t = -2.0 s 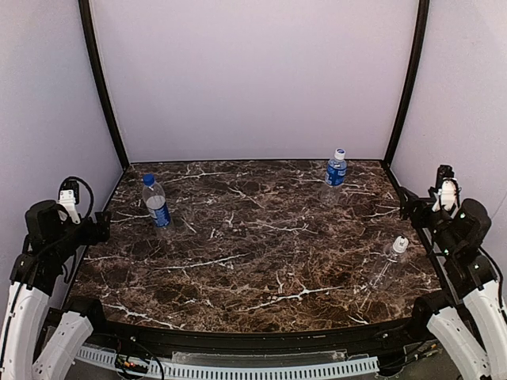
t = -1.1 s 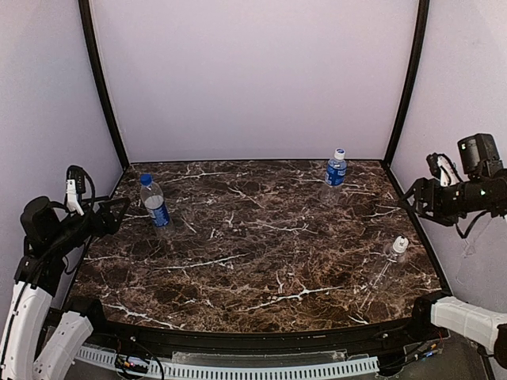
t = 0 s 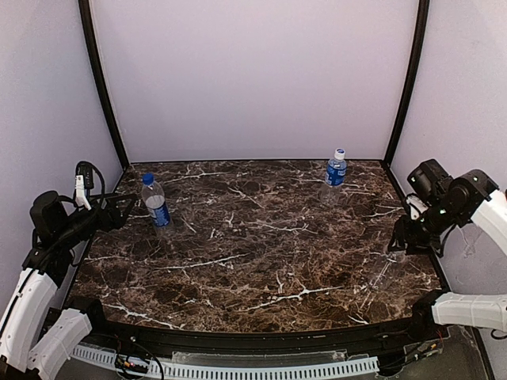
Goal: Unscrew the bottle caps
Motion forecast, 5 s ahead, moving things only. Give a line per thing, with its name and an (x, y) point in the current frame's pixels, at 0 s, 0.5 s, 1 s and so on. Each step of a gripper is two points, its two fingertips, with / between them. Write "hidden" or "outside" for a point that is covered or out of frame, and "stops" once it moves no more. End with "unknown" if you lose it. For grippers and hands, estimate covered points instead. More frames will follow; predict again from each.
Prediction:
clear unlabeled plastic bottle: (383, 270) (383, 270) (340, 240) (201, 203) (190, 198) (188, 199) (184, 196) (184, 196) (184, 198) (189, 229) (188, 213)
white bottle cap: (400, 245) (400, 245) (366, 217) (232, 176) (221, 171) (219, 172) (216, 169) (217, 170) (217, 172) (219, 206) (219, 189)
robot's left gripper: (118, 195)/(135, 196) (119, 196)/(136, 197) (125, 185)/(137, 197) (162, 197)/(165, 233) (179, 194)/(185, 228) (184, 198)/(188, 217) (181, 192)/(189, 212) (179, 191)/(188, 211) (180, 193)/(187, 214) (189, 238)/(184, 259) (192, 231)/(190, 251)
robot's right gripper: (390, 248)/(406, 251) (395, 246)/(404, 247) (356, 220)/(364, 221) (222, 180)/(228, 178) (210, 178)/(215, 176) (206, 178)/(216, 175) (213, 169)/(229, 171) (212, 176)/(220, 178) (213, 178)/(217, 179) (220, 230)/(216, 218) (225, 252)/(206, 203)

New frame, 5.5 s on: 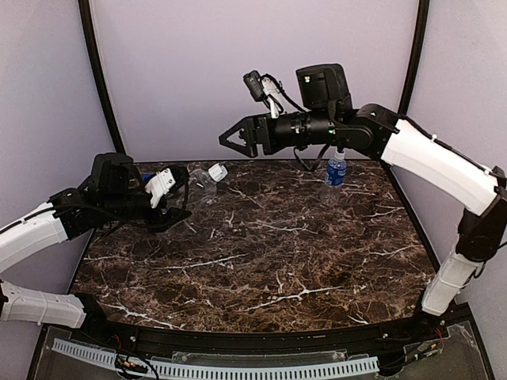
clear unlabeled plastic bottle: (187, 196) (186, 195) (185, 194) (185, 198) (185, 253) (183, 254) (187, 251) (186, 231) (184, 205) stops
white bottle cap: (218, 172) (217, 169) (216, 167) (214, 172) (216, 237) (215, 239) (218, 235) (216, 212) (214, 181) stops
robot's left gripper: (182, 195)/(190, 214) (179, 192)/(188, 210) (180, 192)/(189, 210) (181, 196)/(188, 216) (189, 252)/(183, 273) (188, 253)/(182, 273) (191, 250)/(185, 271) (189, 231)/(189, 251) (179, 200)/(187, 218) stops
robot's right gripper: (220, 141)/(239, 135) (208, 169)/(226, 169) (208, 170)/(220, 170) (209, 175)/(216, 174) (219, 248)/(213, 234) (220, 247)/(213, 233) (224, 246)/(217, 231) (223, 230)/(221, 177) (202, 159)/(224, 151) (207, 178)/(223, 174) (208, 181)/(214, 180)

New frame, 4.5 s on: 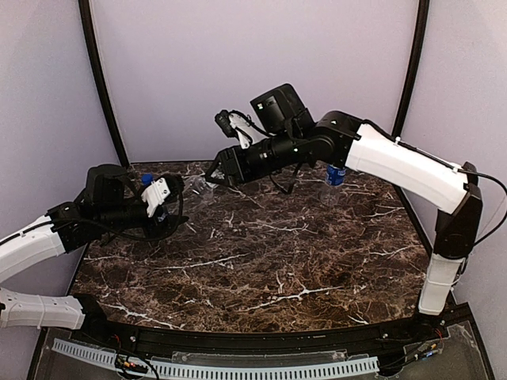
clear unlabeled plastic bottle: (184, 203) (184, 203) (187, 240) (189, 252) (190, 231) (187, 225) (186, 219) (184, 214) (182, 213) (245, 182) (263, 178)
white bottle cap: (214, 179) (215, 179) (218, 222) (242, 230) (286, 207) (298, 247) (303, 264) stops
robot's left gripper: (179, 199)/(187, 218) (179, 201)/(188, 220) (189, 238)/(188, 259) (185, 259)/(180, 280) (185, 229)/(187, 247) (183, 223)/(186, 241) (185, 220)/(187, 239) (184, 214)/(186, 234) (184, 213)/(186, 236) (165, 198)/(180, 228) (160, 228)/(177, 247)
robot's right gripper: (207, 177)/(223, 174) (209, 181)/(213, 180) (218, 230)/(217, 221) (227, 233)/(223, 219) (292, 232)/(298, 226) (299, 268)/(307, 261) (261, 228)/(278, 206) (193, 198)/(194, 176) (192, 193)/(192, 184) (242, 162)/(248, 158) (258, 164)/(264, 161)

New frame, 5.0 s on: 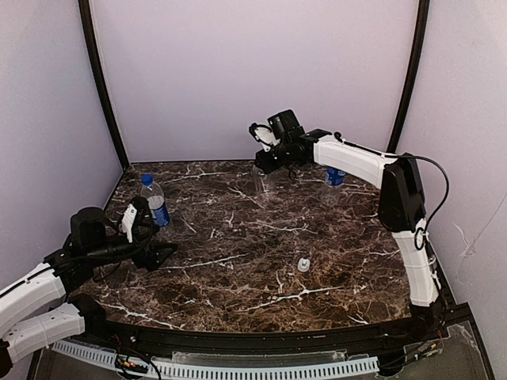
blue-labeled bottle with white cap: (334, 177) (334, 177) (334, 177) (334, 177) (335, 177) (337, 177) (322, 179) (242, 195) (172, 216) (169, 210) (167, 205)
robot's left gripper: (160, 228)/(177, 247) (156, 227)/(174, 244) (156, 227)/(174, 244) (155, 226)/(173, 243) (154, 226)/(172, 242) (154, 226)/(172, 243) (156, 224)/(173, 244) (171, 212)/(179, 243) (176, 217)/(181, 244) (172, 215)/(178, 232) (163, 205)/(173, 223)
robot's right gripper: (259, 164)/(265, 160) (259, 164)/(273, 158) (258, 162)/(281, 151) (327, 124)/(355, 118) (331, 159)/(348, 155) (335, 157)/(342, 155) (320, 154)/(328, 151) (223, 172)/(226, 165) (178, 187)/(181, 181) (180, 188)/(191, 174) (185, 171)/(202, 167)

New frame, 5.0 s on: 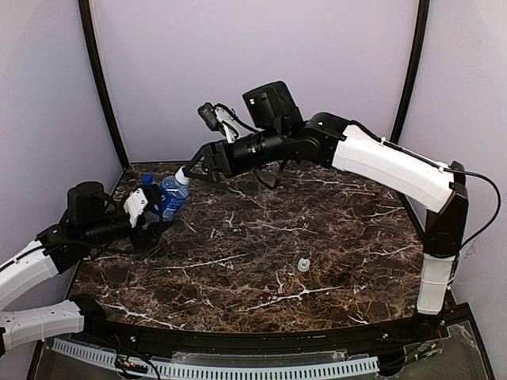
blue-labeled bottle with white cap: (167, 205) (169, 209) (172, 227) (176, 256) (175, 256) (175, 228) (175, 214) (176, 222) (178, 240) (176, 249) (175, 229)
robot's left gripper: (163, 205)/(173, 223) (164, 207)/(173, 225) (166, 211)/(174, 229) (181, 262)/(178, 280) (180, 261)/(177, 278) (174, 222)/(181, 237) (173, 217)/(180, 232) (172, 219)/(180, 233) (180, 260)/(179, 278) (179, 256)/(179, 273) (172, 226)/(178, 242)
robot's right gripper: (186, 173)/(203, 168) (182, 177)/(192, 176) (187, 187)/(193, 185) (198, 243)/(192, 231) (217, 250)/(200, 218) (205, 175)/(221, 159) (189, 184)/(205, 181) (189, 186)/(194, 184) (201, 245)/(198, 235) (210, 260)/(197, 221) (196, 186)/(213, 166)

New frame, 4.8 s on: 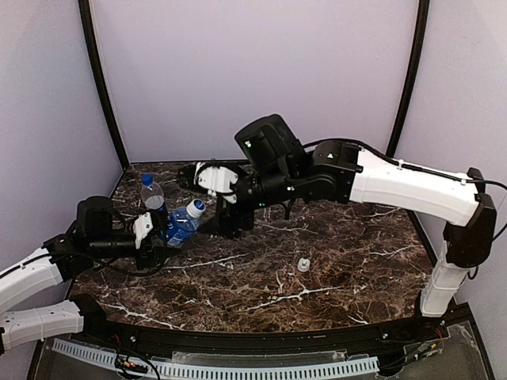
blue-labeled bottle with white cap: (176, 232) (174, 226) (175, 229) (176, 260) (176, 259) (174, 233) (172, 222) (172, 222) (174, 246) (175, 263) (174, 236)
robot's left gripper: (176, 233)/(180, 250) (171, 225)/(177, 240) (170, 226)/(177, 241) (179, 265)/(178, 282) (178, 266)/(177, 283) (171, 226)/(178, 240) (170, 222)/(177, 236) (171, 224)/(178, 237) (180, 245)/(182, 260) (179, 270)/(178, 285) (174, 240)/(179, 253)
robot's right gripper: (200, 229)/(205, 190) (187, 197)/(203, 185) (189, 201)/(193, 198) (200, 255)/(196, 245) (210, 267)/(196, 222) (189, 198)/(208, 173) (183, 202)/(202, 194) (185, 194)/(193, 191) (193, 230)/(194, 220) (208, 267)/(190, 240) (197, 200)/(216, 162)

